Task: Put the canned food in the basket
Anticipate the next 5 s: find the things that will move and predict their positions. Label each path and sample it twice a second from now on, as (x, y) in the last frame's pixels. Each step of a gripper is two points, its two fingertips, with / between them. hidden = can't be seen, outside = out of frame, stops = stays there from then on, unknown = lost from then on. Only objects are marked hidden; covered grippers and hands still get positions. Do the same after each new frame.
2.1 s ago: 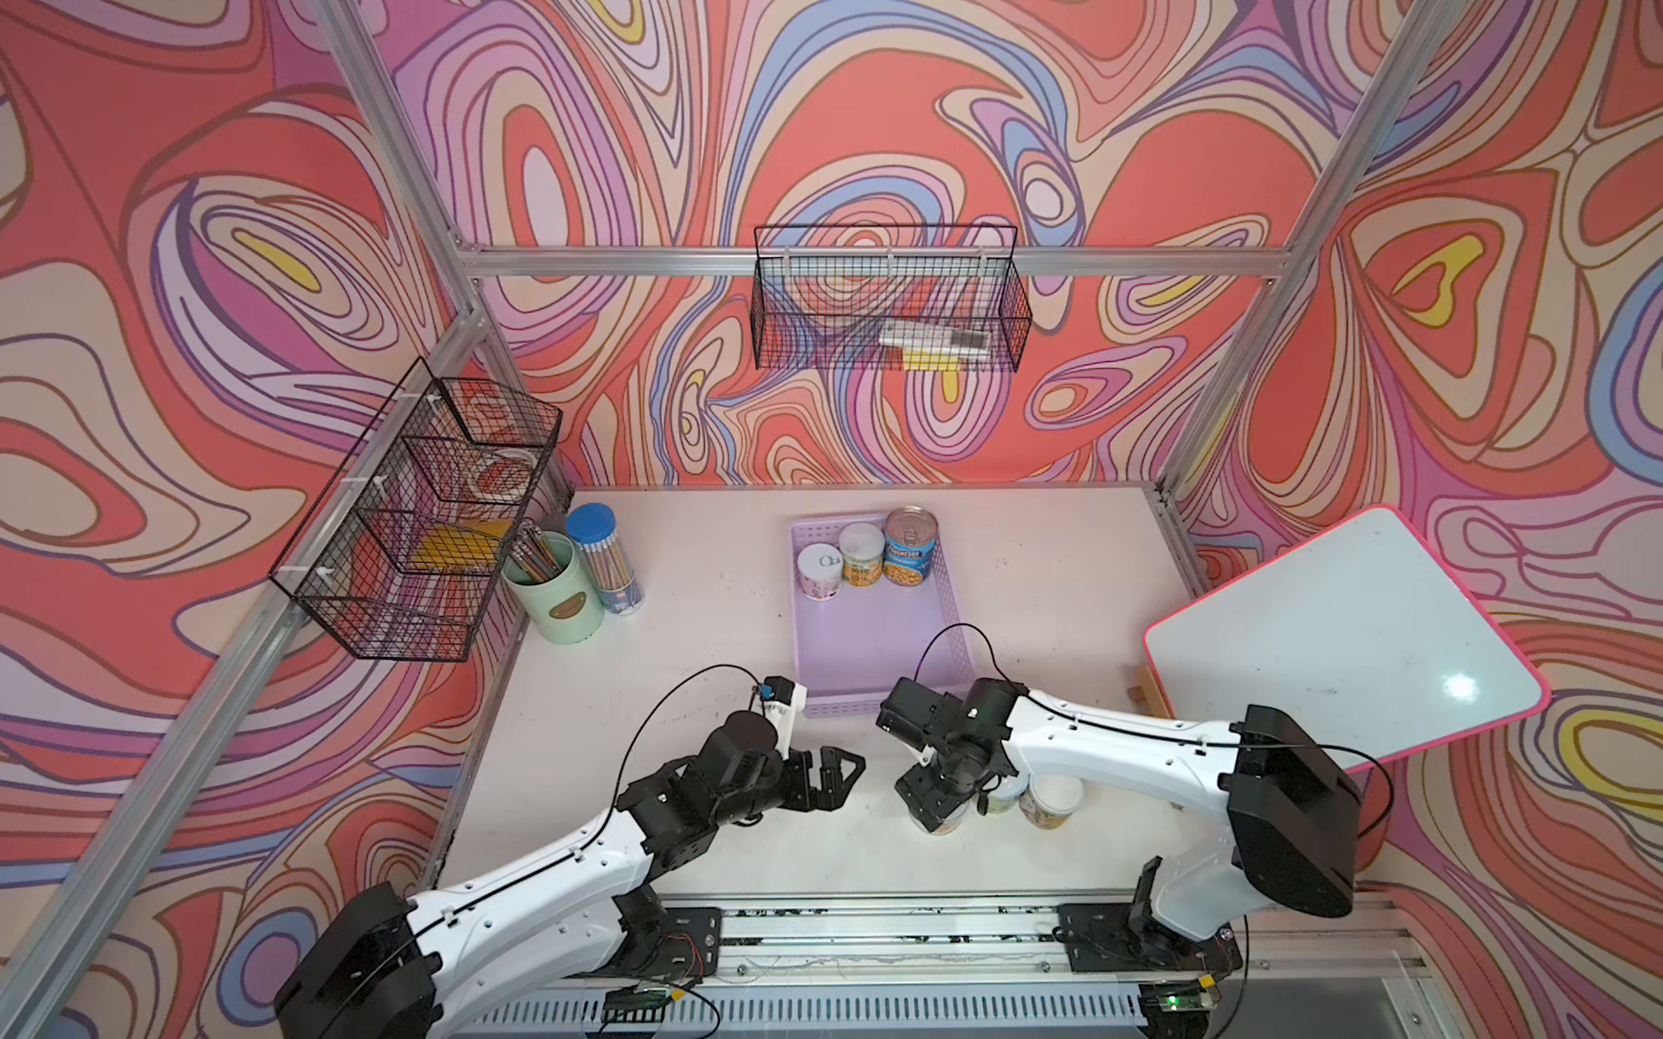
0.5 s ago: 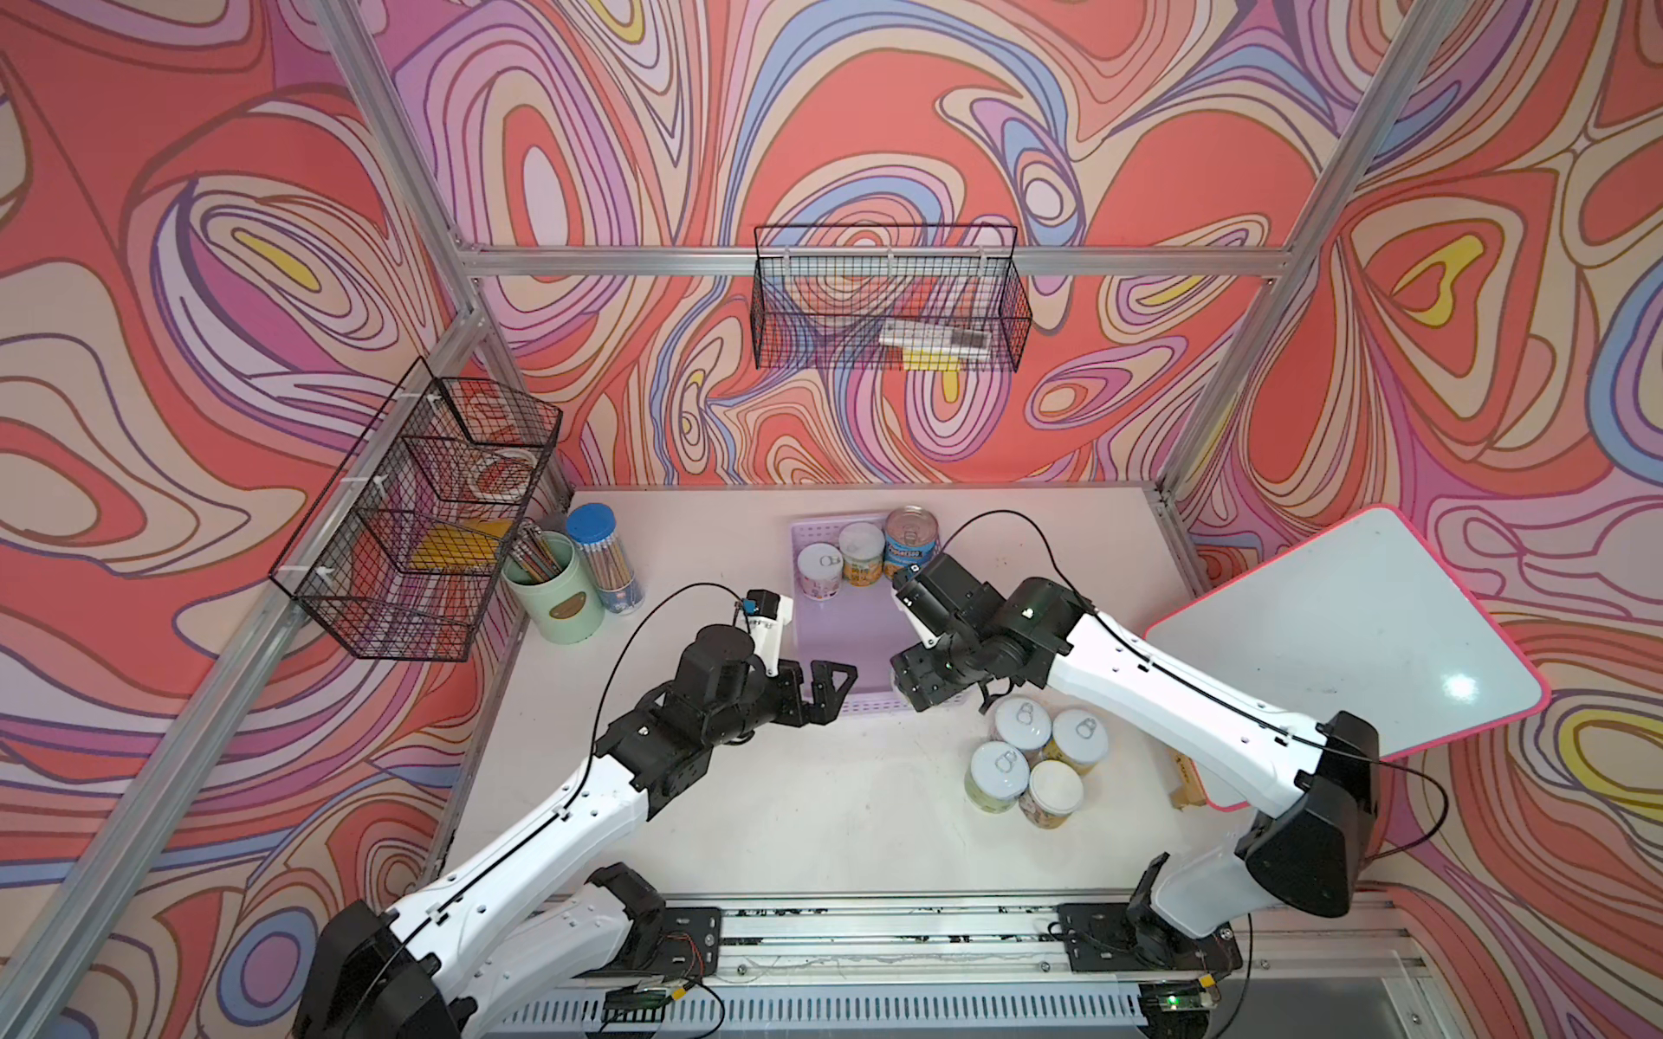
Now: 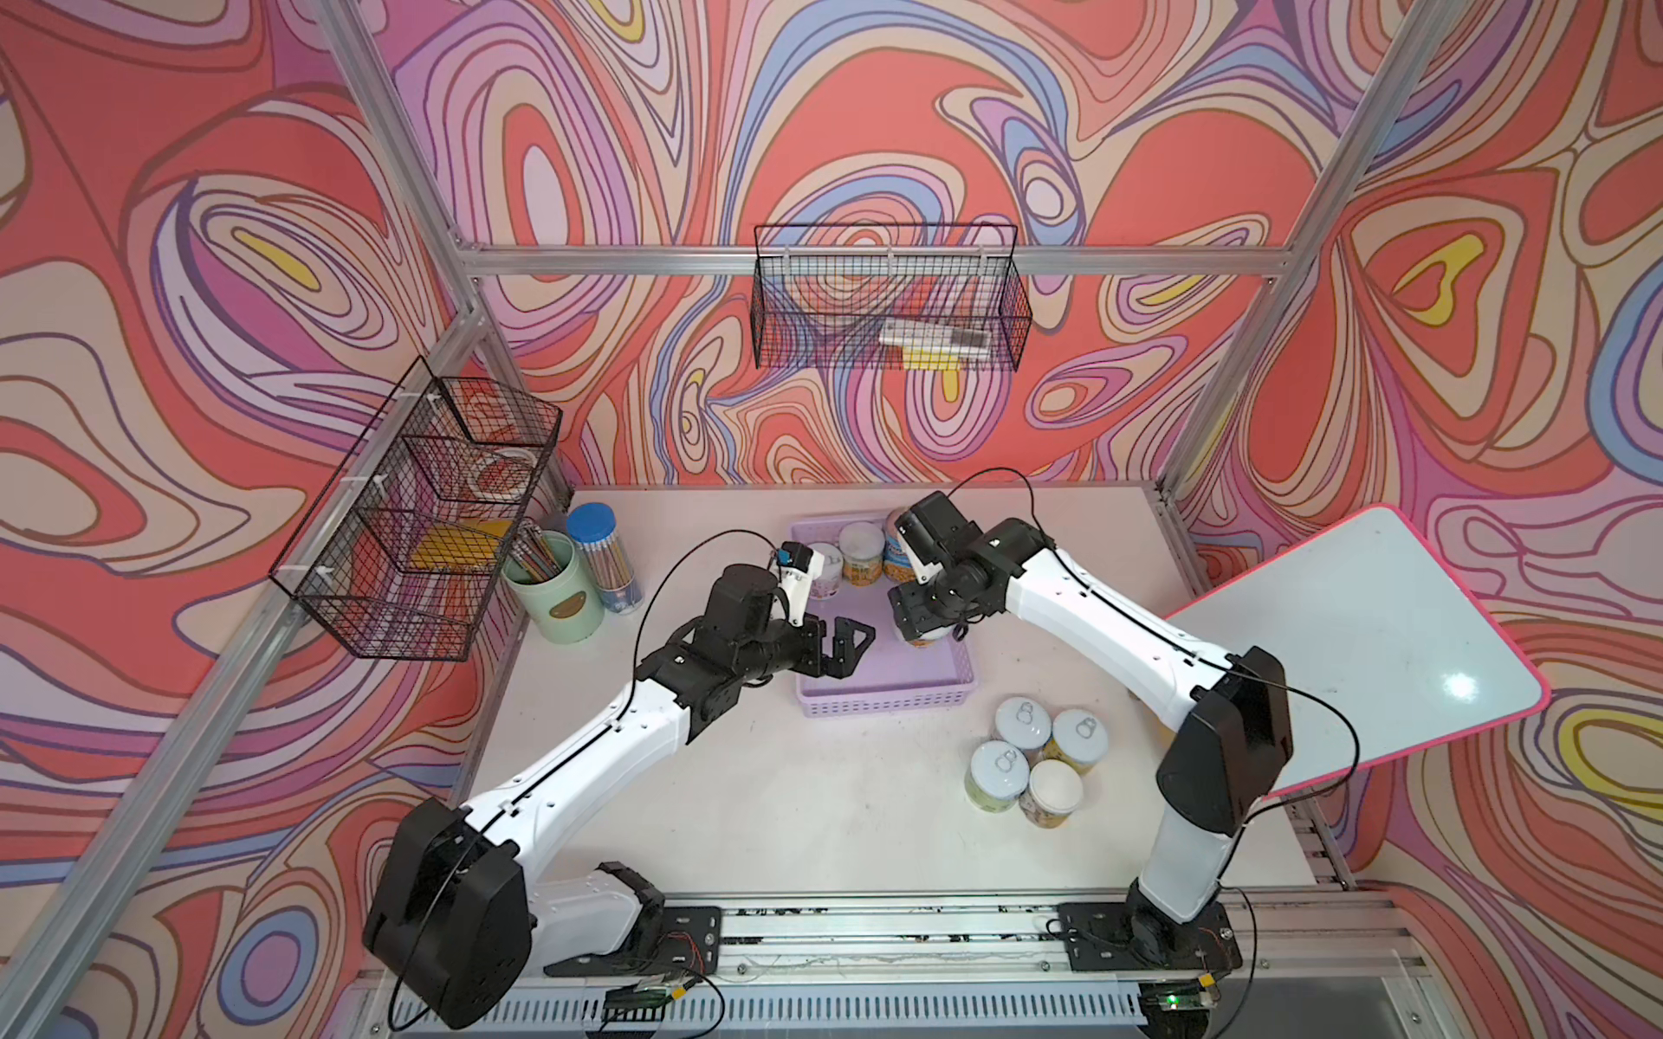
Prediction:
robot's left gripper: (818, 622)/(873, 634) (831, 582)/(883, 615) (824, 574)/(875, 606) (823, 587)/(873, 618) (824, 587)/(873, 618) (823, 594)/(872, 624) (859, 631)/(905, 675) (875, 679)/(919, 731) (905, 714)/(947, 771) (935, 731)/(976, 792) (939, 731)/(980, 792)
robot's right gripper: (902, 620)/(950, 603) (897, 591)/(944, 579) (895, 589)/(940, 580) (898, 589)/(942, 577) (897, 587)/(945, 573) (894, 581)/(943, 568) (901, 599)/(953, 591) (936, 658)/(992, 652) (988, 702)/(1047, 701) stops

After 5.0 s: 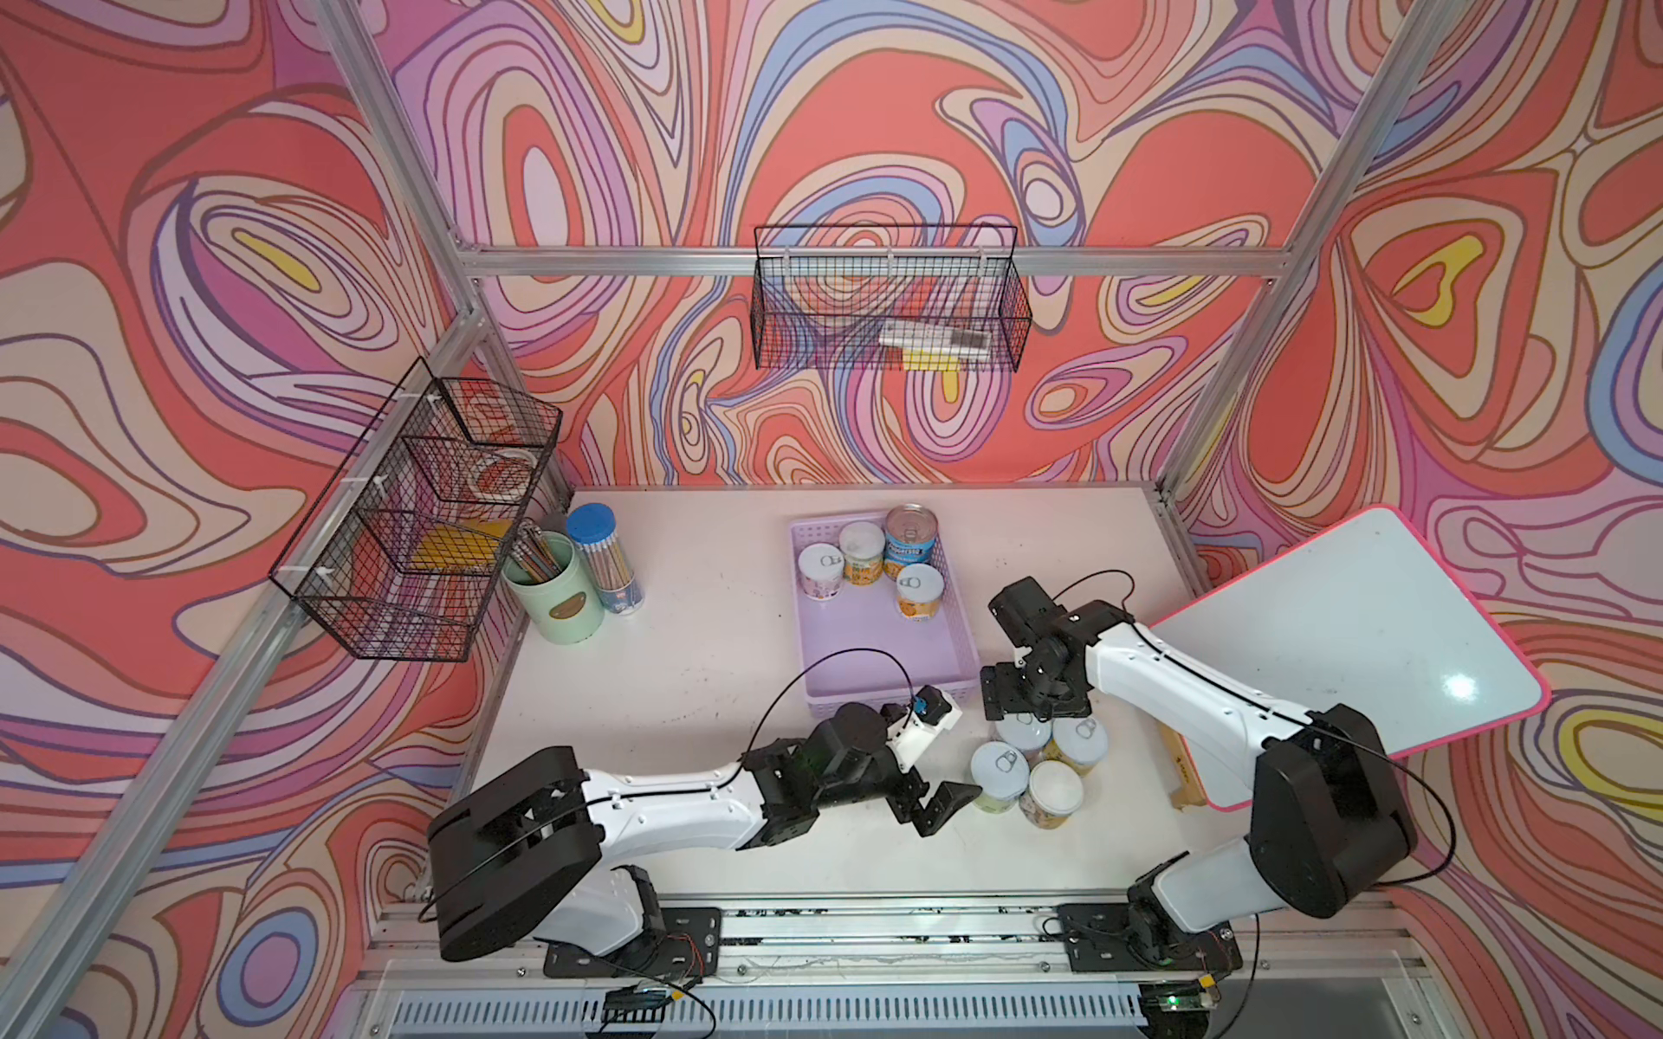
pink-label can: (1021, 730) (1021, 730) (1021, 730) (1023, 732) (1024, 732) (1030, 718) (1026, 692) (1011, 660) (946, 623) (899, 605) (880, 596)
robot's left gripper: (939, 731)/(980, 792) (941, 728)/(982, 790) (941, 729)/(982, 790) (943, 732)/(983, 792) (943, 732)/(984, 792) (936, 709)/(981, 768) (934, 676)/(981, 736) (872, 639)/(923, 687) (809, 626)/(863, 659) (765, 629)/(818, 645) (749, 614)/(797, 620)
robot's right gripper: (991, 709)/(1052, 708) (989, 715)/(1047, 713) (992, 722)/(1047, 719) (992, 726)/(1048, 722) (994, 729)/(1046, 725) (1003, 712)/(1057, 709) (1012, 698)/(1068, 694) (987, 654)/(1041, 648) (923, 624)/(971, 609) (876, 609)/(916, 586) (853, 597)/(890, 569)

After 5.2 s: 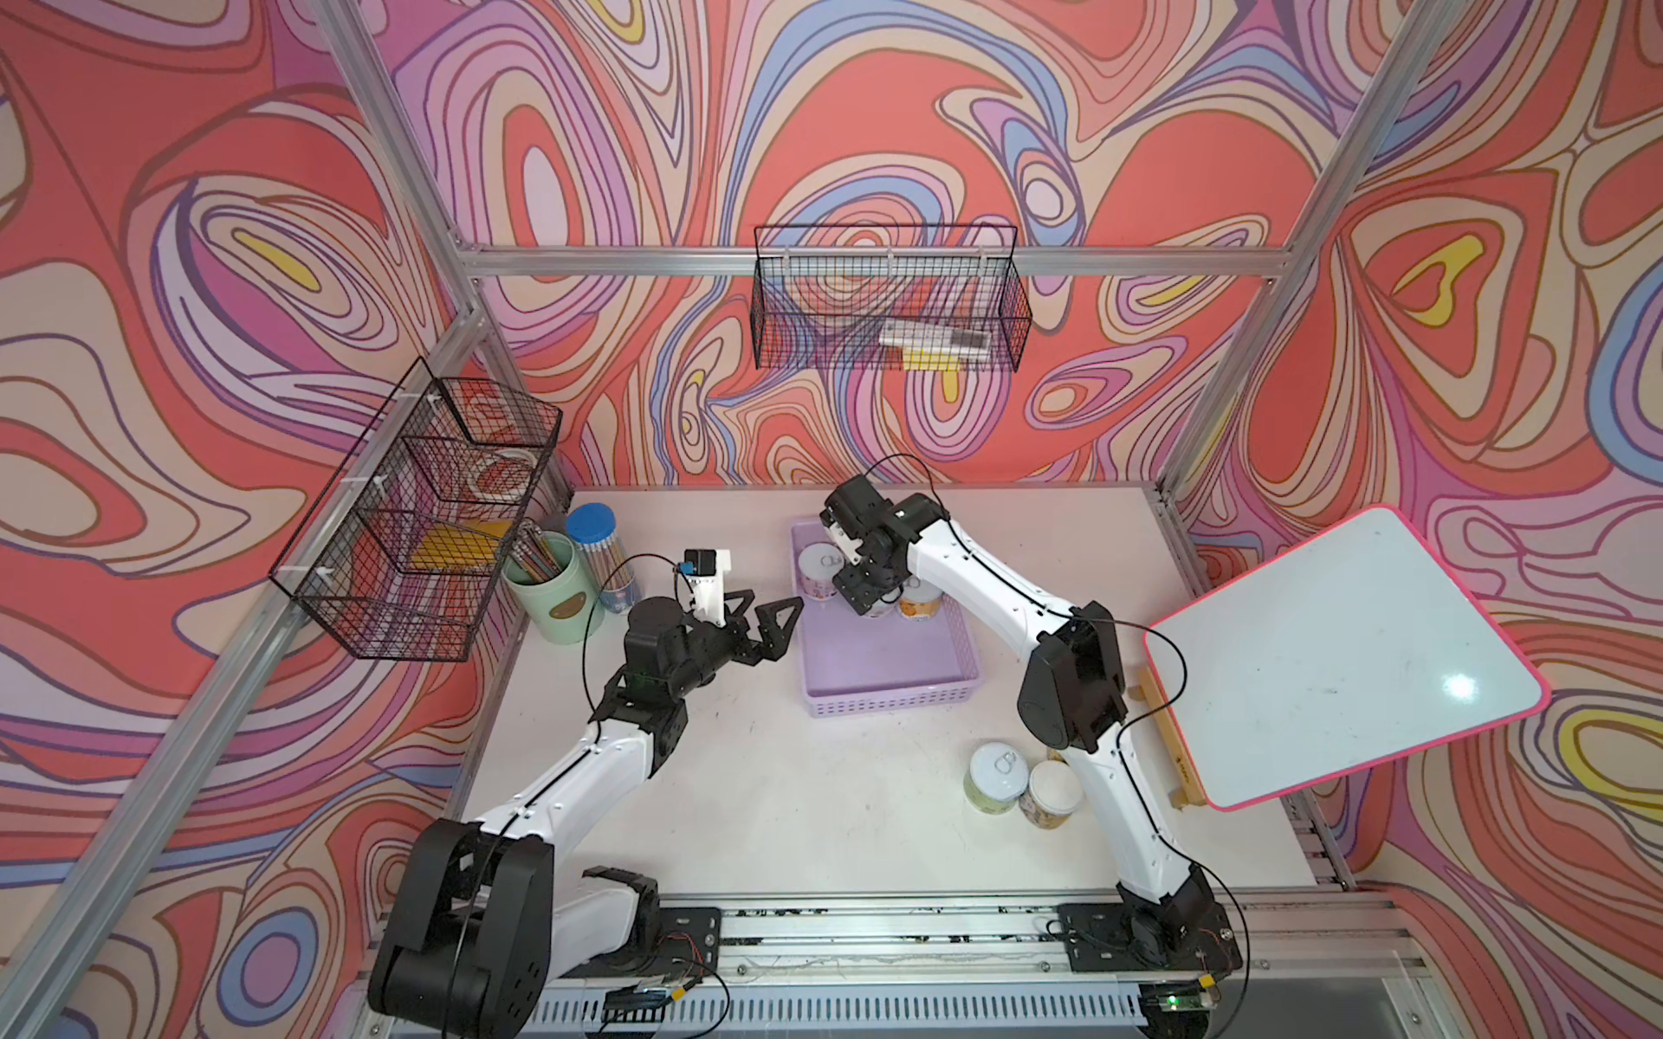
robot's left gripper: (754, 594)/(801, 602) (755, 595)/(802, 602) (755, 595)/(802, 603) (754, 595)/(801, 604) (758, 604)/(807, 614) (792, 640)/(842, 663) (830, 667)/(879, 702) (887, 675)/(933, 720) (949, 696)/(992, 753) (981, 702)/(1022, 761) (997, 712)/(1035, 777)
robot's right gripper: (854, 598)/(890, 570) (851, 595)/(886, 566) (854, 600)/(888, 571) (853, 594)/(891, 563) (850, 603)/(889, 571) (862, 615)/(911, 588) (902, 657)/(964, 644) (957, 670)/(1025, 673) (1032, 672)/(1104, 694) (1064, 695)/(1133, 724) (1065, 715)/(1132, 748)

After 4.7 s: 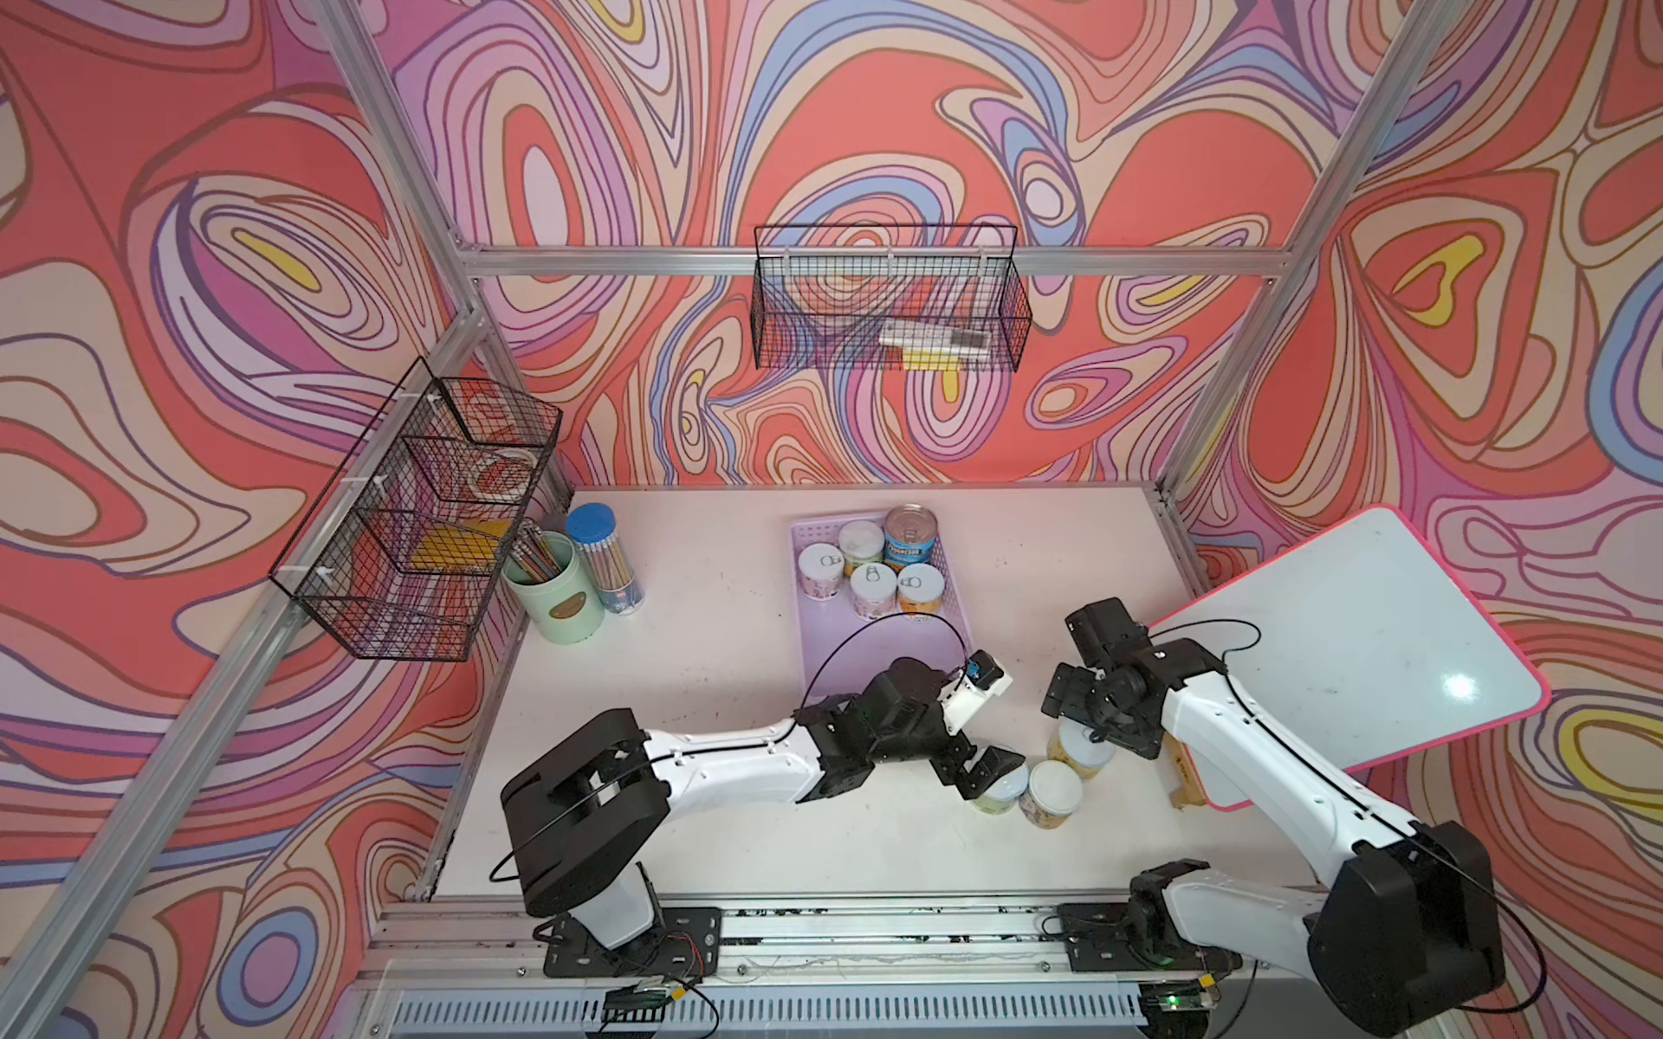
yellow-label can: (1081, 745) (1081, 745) (1081, 745) (1081, 745) (1083, 744) (1088, 740) (1079, 720) (1022, 674) (964, 631) (894, 620) (859, 579)
robot's left gripper: (982, 702)/(1023, 762) (1007, 714)/(1043, 782) (1010, 720)/(1044, 790) (1009, 721)/(1043, 791) (1006, 718)/(1042, 787) (1006, 706)/(1045, 775) (980, 675)/(1024, 735) (908, 642)/(958, 689) (833, 637)/(888, 670) (775, 649)/(834, 673) (745, 652)/(806, 669)
robot's right gripper: (1059, 705)/(1127, 736) (1062, 715)/(1128, 749) (1062, 722)/(1122, 753) (1059, 726)/(1115, 755) (1061, 728)/(1114, 755) (1076, 709)/(1130, 737) (1077, 705)/(1132, 732) (1027, 646)/(1081, 665) (943, 616)/(996, 621) (878, 615)/(924, 608) (844, 569)/(887, 558)

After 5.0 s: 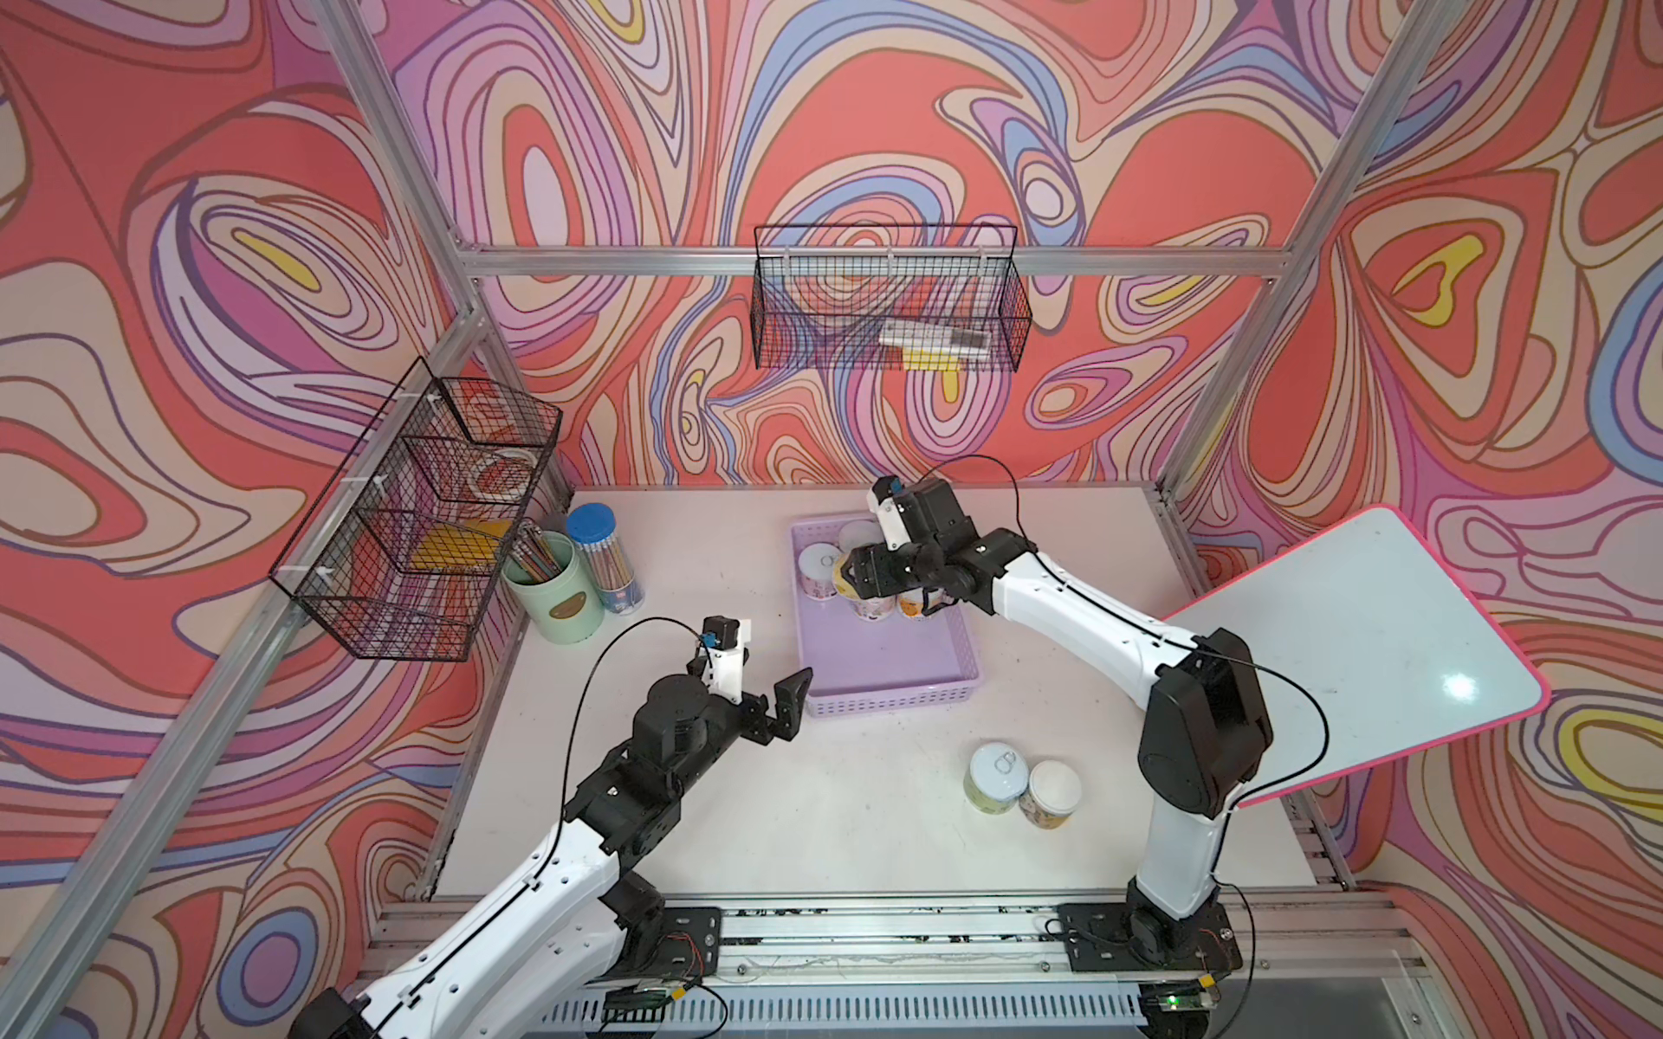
yellow-label can: (860, 579) (836, 572) (826, 580) (826, 596) stops
robot's left gripper: (747, 652)/(809, 671) (723, 648)/(779, 651) (722, 618)/(770, 614) (728, 592)/(772, 589) (727, 591)/(772, 588) (727, 591)/(772, 589) (726, 598)/(771, 595) (721, 609)/(769, 608) (752, 626)/(804, 637) (807, 664)/(858, 689) (885, 684)/(933, 729)
robot's right gripper: (846, 571)/(889, 561) (836, 576)/(869, 546) (825, 589)/(850, 554) (819, 602)/(842, 566) (815, 614)/(838, 579) (813, 613)/(836, 578) (808, 605)/(837, 564) (806, 602)/(839, 560) (838, 600)/(885, 566) (885, 626)/(945, 620) (953, 661)/(1021, 664)

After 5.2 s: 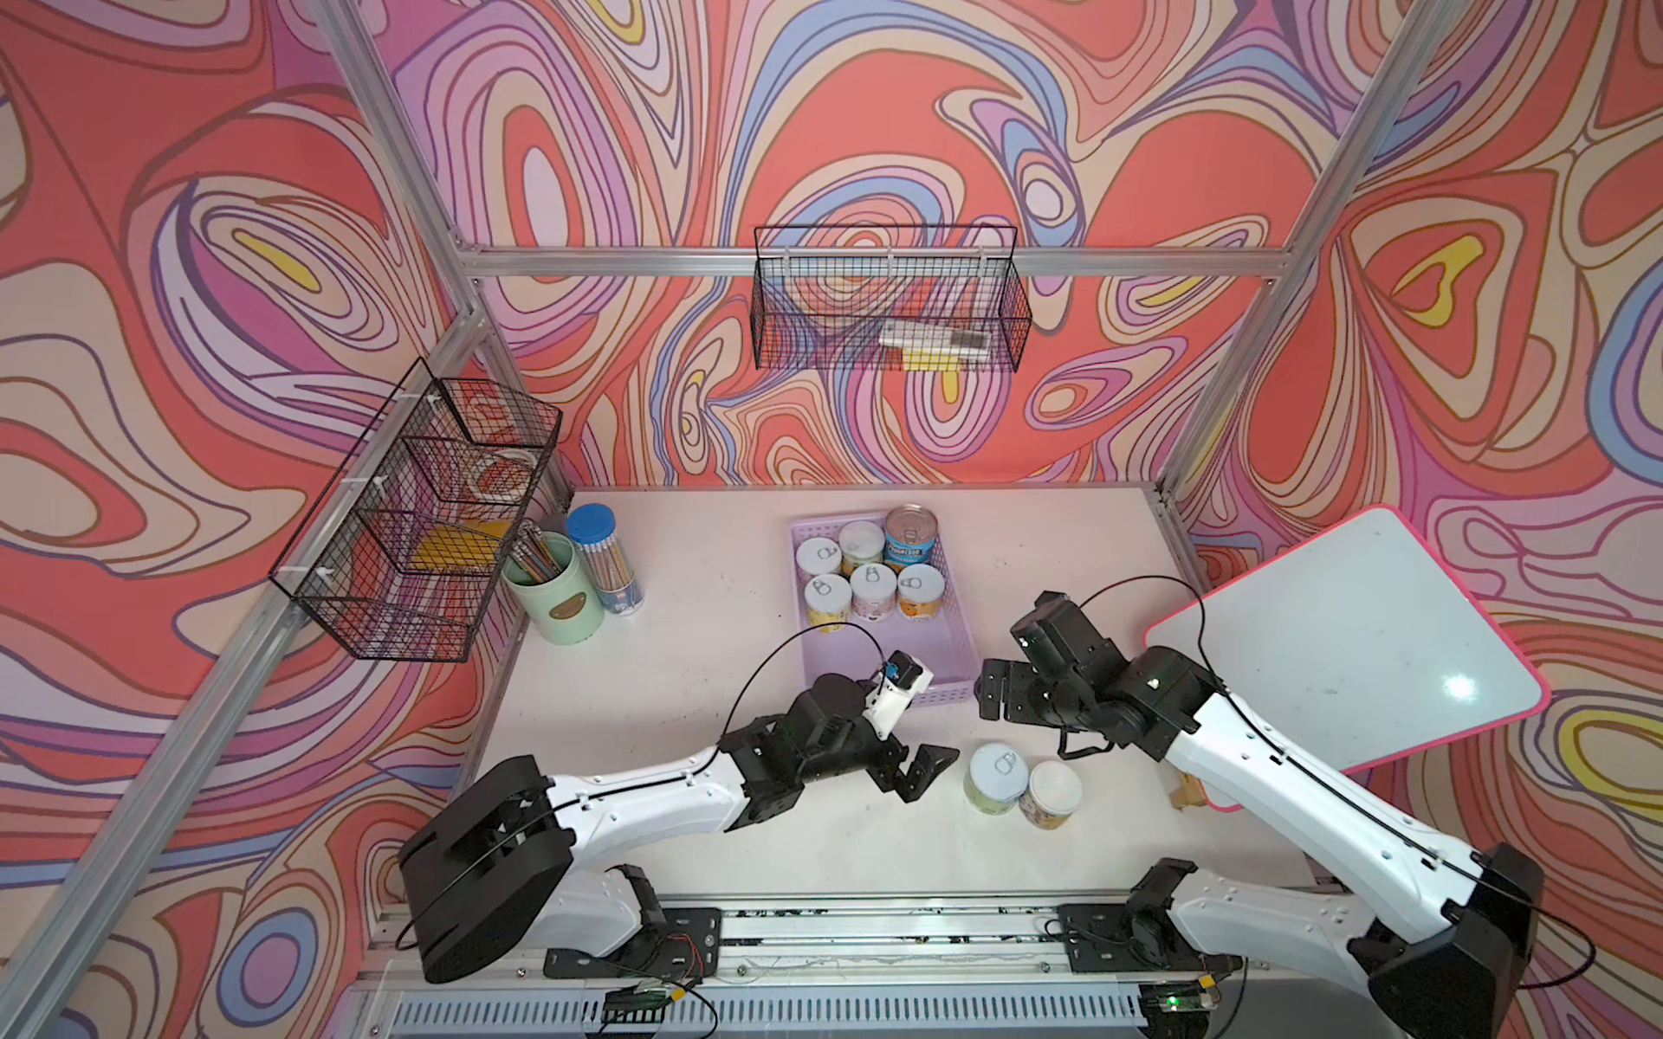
green-label can: (995, 777) (995, 777) (995, 777) (995, 777) (994, 778) (990, 782) (988, 771) (982, 745) hidden hidden (920, 623)
robot's left gripper: (911, 704)/(957, 754) (911, 717)/(955, 772) (867, 741)/(915, 795) (881, 754)/(927, 814) (890, 750)/(935, 813) (889, 749)/(935, 811) (882, 740)/(931, 800) (867, 700)/(919, 753) (864, 644)/(920, 686) (825, 633)/(878, 659) (813, 631)/(863, 646)
robot's right gripper: (980, 689)/(1052, 698) (973, 746)/(1043, 745) (965, 758)/(1033, 748) (960, 767)/(1027, 756) (961, 778)/(1024, 765) (965, 786)/(1021, 772) (962, 775)/(1015, 762) (961, 739)/(1015, 725) (935, 678)/(988, 661) (909, 645)/(958, 628) (903, 631)/(948, 613)

